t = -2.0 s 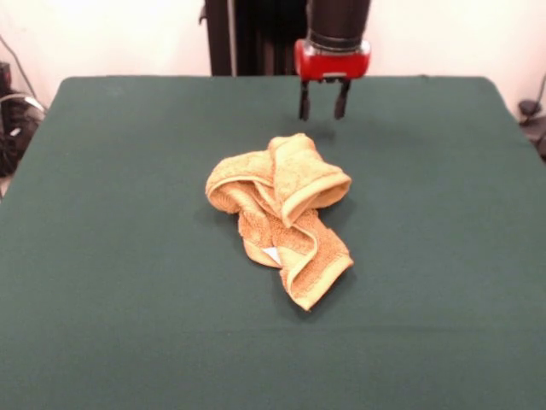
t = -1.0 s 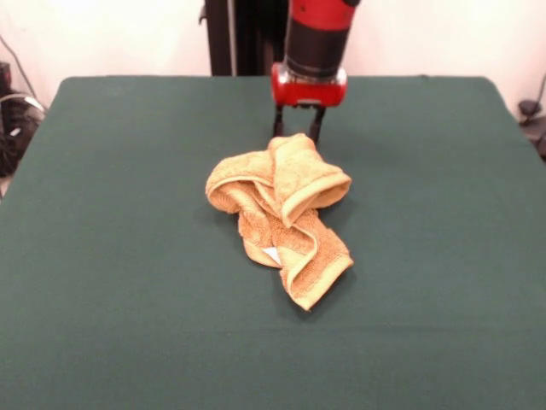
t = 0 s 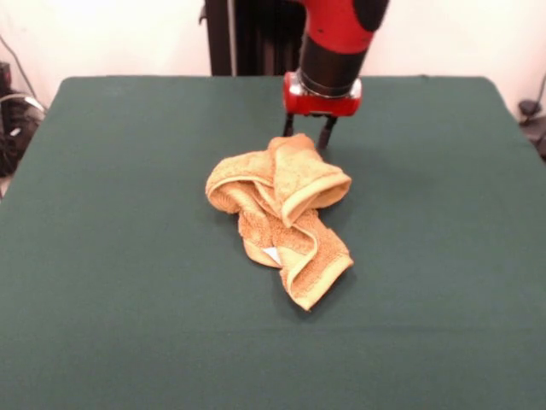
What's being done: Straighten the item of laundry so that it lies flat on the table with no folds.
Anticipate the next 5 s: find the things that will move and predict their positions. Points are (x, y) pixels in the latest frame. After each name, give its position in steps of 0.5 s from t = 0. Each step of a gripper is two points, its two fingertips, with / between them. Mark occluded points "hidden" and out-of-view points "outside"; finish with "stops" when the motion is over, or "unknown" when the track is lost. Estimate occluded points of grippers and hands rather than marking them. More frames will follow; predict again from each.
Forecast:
orange towel: (285, 211) (285, 211) (285, 211) (285, 211) (288, 212) (281, 213) (274, 213) stops
gripper: (319, 145)/(293, 144) (336, 135)/(308, 133) (337, 144)/(306, 142) (338, 173)/(306, 171) (350, 214)/(319, 211) (356, 225)/(334, 222) (351, 224)/(351, 224) (355, 225)/(329, 219) (353, 218)/(323, 211) (369, 176)/(337, 170) (388, 119)/(351, 112)

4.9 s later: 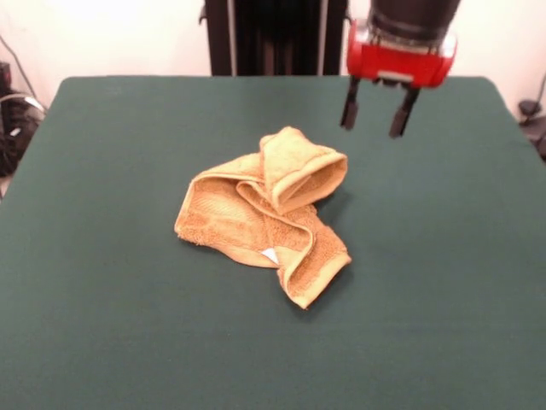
gripper: (388, 137)/(352, 130) (346, 101)/(310, 92) (315, 104)/(281, 94) (291, 144)/(258, 134) (311, 136)/(279, 127) (349, 101)/(316, 94) (321, 120)/(289, 112) (299, 146)/(267, 137) (323, 155)/(289, 146) (342, 180)/(308, 171) (331, 195)/(301, 188)

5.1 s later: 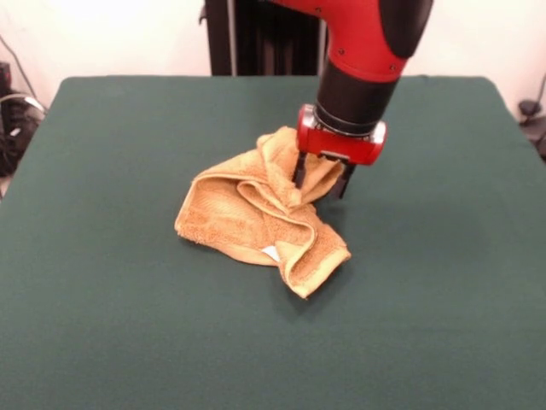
orange towel: (270, 208) (271, 207) (272, 206) (275, 202) (271, 206) (270, 206) (270, 206) (269, 210) (265, 218) (264, 222) (272, 218)
gripper: (330, 197)/(300, 189) (330, 196)/(300, 188) (310, 191)/(310, 191) (326, 171)/(326, 171) (351, 139)/(324, 130) (338, 133)/(311, 123) (335, 139)/(308, 129) (332, 143)/(304, 133) (327, 198)/(298, 188) (332, 196)/(303, 186) (322, 191)/(322, 191)

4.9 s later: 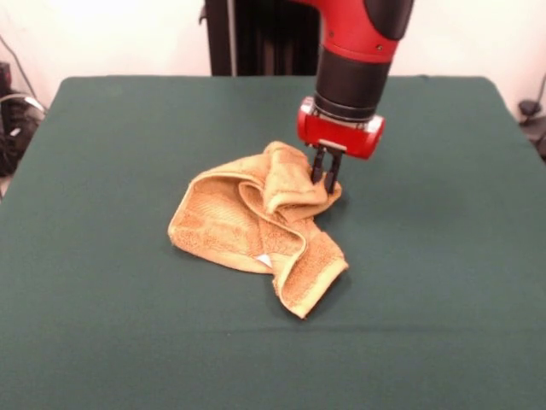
orange towel: (265, 221) (288, 210) (347, 173) (369, 159) (363, 165) (363, 160) stops
gripper: (326, 194)/(313, 189) (339, 184)/(339, 184) (420, 136)/(420, 136) (450, 129)/(449, 129) (432, 170)/(404, 159) (431, 139)/(404, 127) (418, 121)/(390, 106) (431, 104)/(399, 90) (394, 99)/(359, 82) (338, 102)/(304, 84) (347, 106)/(313, 88)

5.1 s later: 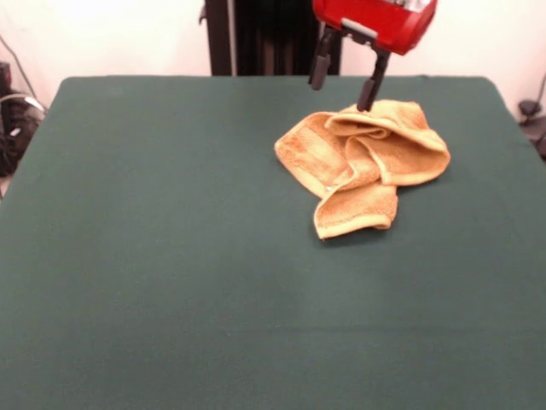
gripper: (353, 107)/(319, 89) (362, 109)/(327, 92) (365, 109)/(329, 92) (365, 108)/(329, 92) (360, 111)/(325, 95) (367, 115)/(331, 98) (370, 115)/(334, 99) (372, 122)/(335, 106) (369, 128)/(327, 112) (369, 129)/(328, 112) (376, 145)/(336, 129)

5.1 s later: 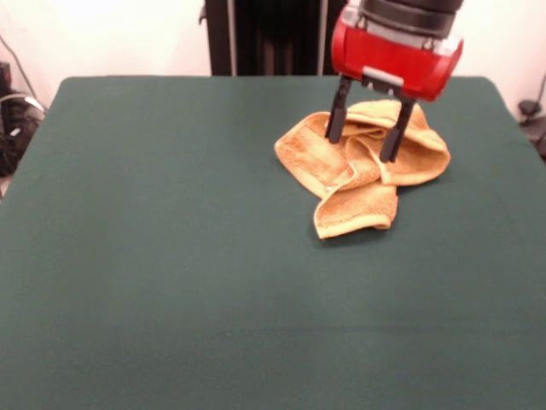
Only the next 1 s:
gripper: (378, 161)/(339, 146) (393, 133)/(356, 120) (389, 122)/(353, 109)

